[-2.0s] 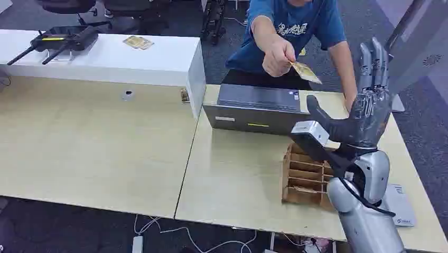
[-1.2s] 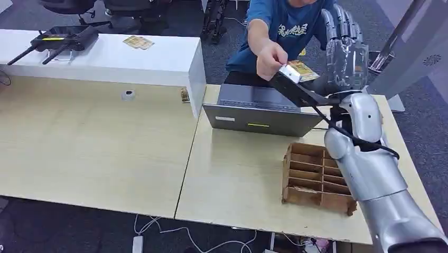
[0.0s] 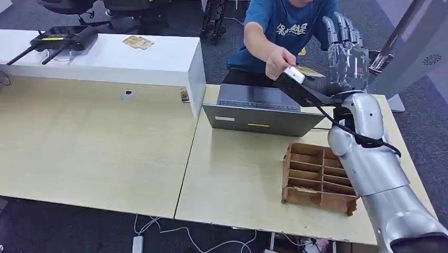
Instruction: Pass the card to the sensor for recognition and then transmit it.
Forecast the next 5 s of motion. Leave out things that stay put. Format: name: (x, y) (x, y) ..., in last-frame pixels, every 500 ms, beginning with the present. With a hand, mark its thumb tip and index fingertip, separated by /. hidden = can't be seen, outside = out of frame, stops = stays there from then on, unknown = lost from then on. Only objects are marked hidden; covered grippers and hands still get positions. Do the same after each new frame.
yellow card: (307, 72) (312, 73) (324, 62) (326, 63) (329, 63) (332, 62) (342, 55) (351, 52) (370, 64) (370, 64) (414, 106)
robot hand: (295, 79)/(325, 18) (311, 78)/(343, 22) (331, 67)/(344, 41) (332, 65)/(342, 47) (333, 64)/(341, 53) (336, 61)/(343, 56) (347, 53)/(356, 52) (357, 50)/(365, 50) (377, 63)/(384, 62) (377, 63)/(385, 62) (421, 106)/(430, 105)
human hand on the left: (294, 65)/(290, 70) (301, 66)/(297, 70) (321, 57)/(316, 62) (291, 63)/(285, 67) (260, 70)/(255, 73) (233, 77)/(228, 80) (225, 84)/(218, 86) (218, 85)/(214, 88) stops

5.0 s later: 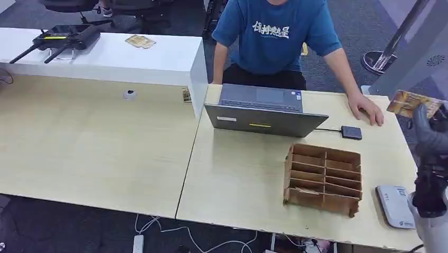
yellow card: (414, 106) (439, 125) (447, 138) (446, 151) (445, 165) (444, 180) (443, 187) (441, 191) (439, 192) (436, 193) (433, 198)
robot hand: (421, 106)/(430, 105) (447, 131)/(447, 126) outside outside outside outside outside (445, 194)/(447, 189) (443, 196)/(447, 191) (441, 197)/(447, 193) (437, 200)/(444, 197)
human hand on the left: (221, 85)/(215, 88) (219, 85)/(214, 88) (219, 85)/(214, 88) (219, 85)/(214, 88) (219, 85)/(214, 88) (219, 85)/(214, 88) (233, 68)/(230, 69) (286, 0)/(296, 0) stops

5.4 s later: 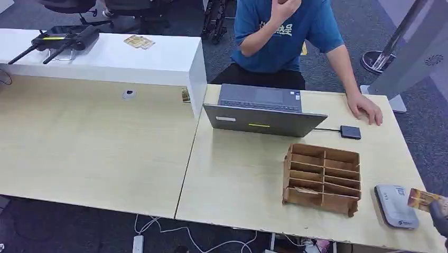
yellow card: (430, 201) (428, 205) (427, 208) (425, 212) (424, 216) (422, 221) (423, 224) (426, 226) (422, 210) (414, 188) (409, 172)
robot hand: (434, 203)/(442, 201) (432, 206)/(440, 204) (430, 209)/(438, 207) (429, 213)/(437, 210) (427, 216)/(436, 214) (426, 220)/(434, 218) (426, 223)/(434, 221) (428, 224)/(436, 222) (427, 209)/(433, 205) (419, 187)/(425, 183) (412, 175)/(420, 165)
human hand on the left: (281, 1)/(298, 0) (281, 1)/(298, 0) (281, 1)/(299, 0) (281, 1)/(299, 0) (281, 1)/(299, 0) (281, 1)/(299, 0) (281, 1)/(300, 0) (281, 1)/(300, 0) (281, 1)/(299, 0) (281, 1)/(299, 0) (286, 10)/(302, 11)

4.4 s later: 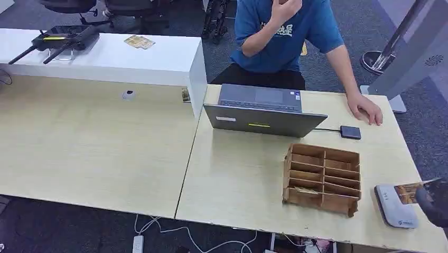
yellow card: (415, 191) (409, 174) (409, 164) (409, 142) (401, 99) (380, 64) (346, 37) (341, 36) (266, 41) (191, 46) (179, 48)
robot hand: (420, 190)/(426, 187) (413, 177)/(421, 166) (407, 166)/(419, 158) (404, 143)/(419, 136) (397, 100)/(412, 91) (377, 66)/(392, 55) (346, 40)/(355, 27) (340, 40)/(349, 27) (334, 51)/(349, 19) (328, 61)/(349, 11) (326, 63)/(349, 8)
human hand on the left: (281, 1)/(299, 0) (283, 0)/(301, 0) (294, 51)/(304, 54) (307, 81)/(308, 87) (327, 70)/(329, 75) (346, 53)/(358, 49) (335, 43)/(342, 36) (330, 45)/(336, 38) (261, 41)/(261, 39) (192, 37)/(186, 40) (202, 62)/(197, 65)
human hand on the right: (361, 118)/(372, 124) (361, 118)/(372, 124) (360, 118)/(372, 124) (360, 118)/(372, 124) (361, 118)/(373, 124) (361, 117)/(373, 124) (354, 115)/(368, 124) (353, 115)/(367, 124) stops

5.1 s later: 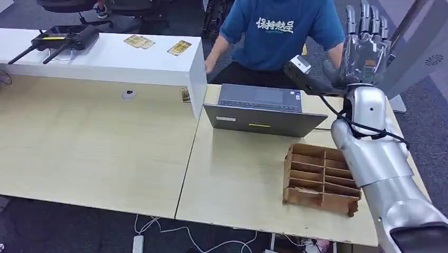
robot hand: (326, 62)/(349, 7) (331, 66)/(365, 10) (344, 78)/(389, 26) (356, 91)/(413, 42) (370, 106)/(431, 62) (385, 124)/(437, 89) (401, 142)/(444, 115) (404, 162)/(447, 141) (400, 184)/(447, 166) (396, 206)/(447, 191) (388, 216)/(439, 195)
human hand on the left: (209, 71)/(205, 73) (213, 83)/(209, 86) stops
human hand on the right: (349, 116)/(365, 124) (349, 116)/(365, 124) (349, 117)/(362, 124) (348, 118)/(359, 124) (347, 120)/(358, 124) (344, 122)/(359, 126) (341, 124)/(361, 127) stops

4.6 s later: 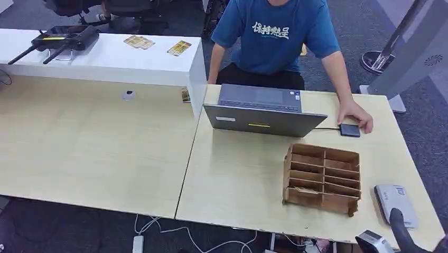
robot hand: (395, 210)/(447, 196) (387, 217)/(437, 195) (378, 224)/(426, 195) (372, 224)/(412, 190) (371, 217)/(398, 178) (370, 217)/(389, 177) (368, 220)/(386, 180) (365, 219)/(385, 180) (355, 217)/(376, 178) (341, 214)/(363, 175) (338, 211)/(358, 172)
human hand on the left: (215, 84)/(210, 87) (215, 84)/(210, 87) (215, 84)/(210, 87) (215, 84)/(210, 87) (215, 84)/(210, 87) (215, 84)/(210, 87) (215, 84)/(210, 87) (215, 84)/(210, 87) (213, 79)/(208, 82) (209, 72)/(204, 75) outside

